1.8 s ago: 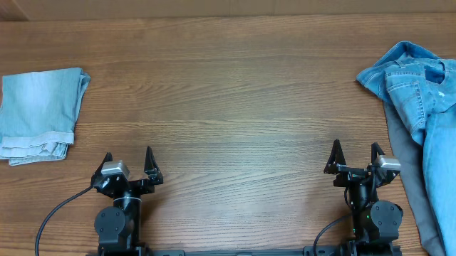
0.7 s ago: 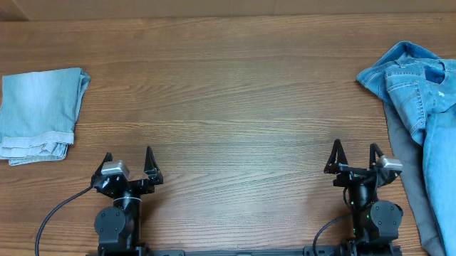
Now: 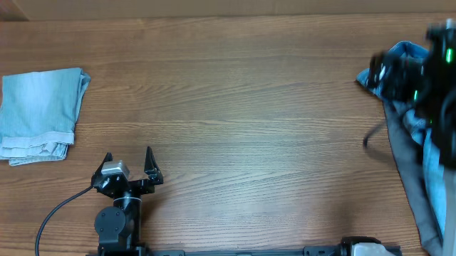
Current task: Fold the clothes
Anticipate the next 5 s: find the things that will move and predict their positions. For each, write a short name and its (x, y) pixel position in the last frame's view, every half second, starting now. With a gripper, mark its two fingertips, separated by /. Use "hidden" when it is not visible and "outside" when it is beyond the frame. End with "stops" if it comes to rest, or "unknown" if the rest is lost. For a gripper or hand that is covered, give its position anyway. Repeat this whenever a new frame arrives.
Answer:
blue jeans with frayed hems: (430, 117) (430, 117) (430, 117) (430, 117) (430, 117) (429, 118) (424, 113) (382, 118) (317, 137) (290, 138) (279, 138)
robot's right gripper: (380, 58)/(427, 75) outside (443, 56)/outside (455, 68)/outside (393, 45)/(421, 61) (411, 50)/(443, 67) (429, 51)/(429, 51) (301, 0)/(301, 0) (151, 50)/(151, 50) (228, 43)/(258, 40) (327, 92)/(327, 92)

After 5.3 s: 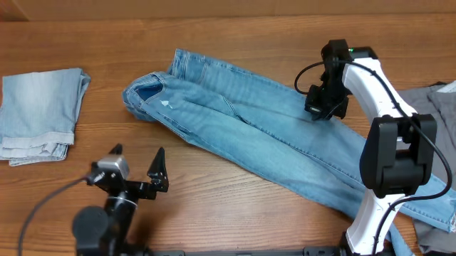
blue jeans with frayed hems: (279, 138) (279, 138) (279, 138) (275, 139) (272, 139) (269, 140) (258, 135) (254, 134) (251, 133) (231, 126) (224, 124)
robot's left gripper: (121, 146)/(160, 147) (128, 72)/(162, 67) (146, 85)/(151, 85) (144, 115)/(145, 115) (145, 139)/(145, 139) (138, 138)/(139, 138) (125, 130)/(125, 130) (103, 72)/(131, 65) (155, 61)/(172, 60) (153, 47)/(153, 47) (102, 42)/(121, 34)
robot's right gripper: (316, 119)/(316, 119) (311, 116)/(311, 116) (310, 111)/(310, 111) (305, 109)/(305, 109) (303, 99)/(303, 99) (308, 125)/(308, 125) (291, 97)/(291, 97) (272, 84)/(286, 88) (319, 93)/(340, 100) (328, 102)/(339, 106) (340, 111)/(349, 114)

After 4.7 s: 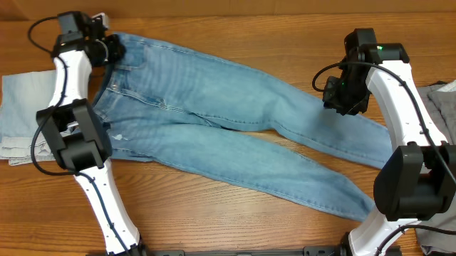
robot's left gripper: (123, 49)/(123, 49) (112, 28)/(113, 27) (136, 55)/(136, 55) (131, 62)/(131, 62) (141, 85)/(141, 85) (136, 87)/(136, 87) (117, 57)/(120, 56) (115, 100)/(124, 98) (109, 109)/(132, 102) (103, 107)/(138, 96) (103, 107)/(138, 96)
robot's right gripper: (328, 107)/(340, 111) (362, 117)/(363, 117) (347, 120)/(347, 120) (349, 103)/(349, 103) (354, 120)/(354, 120) (363, 123)/(363, 123) (373, 125)/(373, 125) (382, 136)/(389, 141) (343, 172)/(359, 186) (356, 183)/(356, 183) (356, 179)/(356, 180)

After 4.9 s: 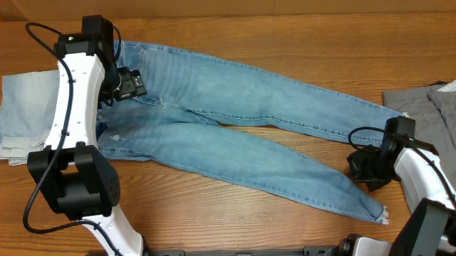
robot's left gripper: (103, 107)/(138, 96) (108, 107)/(142, 94) (109, 108)/(142, 94) (109, 108)/(143, 94) (109, 108)/(143, 94) (109, 108)/(143, 94) (97, 99)/(132, 88) (86, 150)/(114, 128) (85, 156)/(102, 138) (86, 160)/(105, 140) (96, 151)/(97, 151)
robot's right gripper: (354, 176)/(355, 176) (358, 166)/(358, 166) (365, 190)/(365, 190) (377, 182)/(377, 182) (368, 184)/(368, 184) (380, 170)/(380, 171) (366, 145)/(387, 174) (370, 160)/(387, 190) (372, 163)/(388, 193) (386, 176)/(392, 203) (384, 188)/(384, 189)

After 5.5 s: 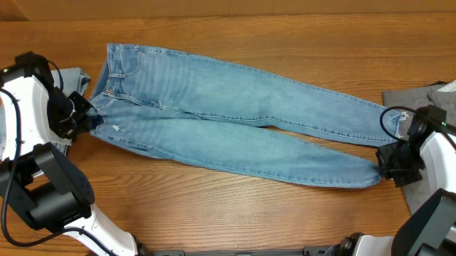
blue jeans with frayed hems: (229, 116) (227, 110) (225, 100) (224, 97) (224, 97) (224, 96) stops
robot's left gripper: (92, 131)/(92, 131) (83, 105)/(83, 105) (86, 77)/(86, 77) (90, 59)/(90, 59) (99, 60)/(99, 60) (82, 51)/(100, 36) (115, 75)/(142, 58) (116, 77)/(146, 58) stops
robot's right gripper: (387, 177)/(387, 177) (394, 156)/(394, 156) (400, 140)/(400, 140) (399, 128)/(399, 128) (398, 120)/(398, 121) (395, 85)/(405, 116) (296, 82)/(326, 80) (249, 94)/(261, 78) (251, 98)/(259, 85) (253, 92)/(253, 92) (259, 71)/(259, 71)

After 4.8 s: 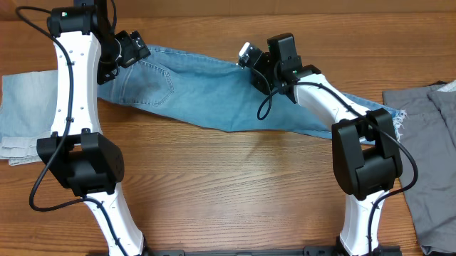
robot's right gripper: (255, 70)/(255, 70) (254, 67)/(278, 50) (301, 98)/(301, 98) (309, 106)/(309, 106) (327, 99)/(327, 99) (352, 114)/(352, 114) (353, 95)/(354, 95) (334, 99)/(350, 101) (324, 104)/(342, 96) (325, 99)/(344, 90) (349, 80)/(375, 71)

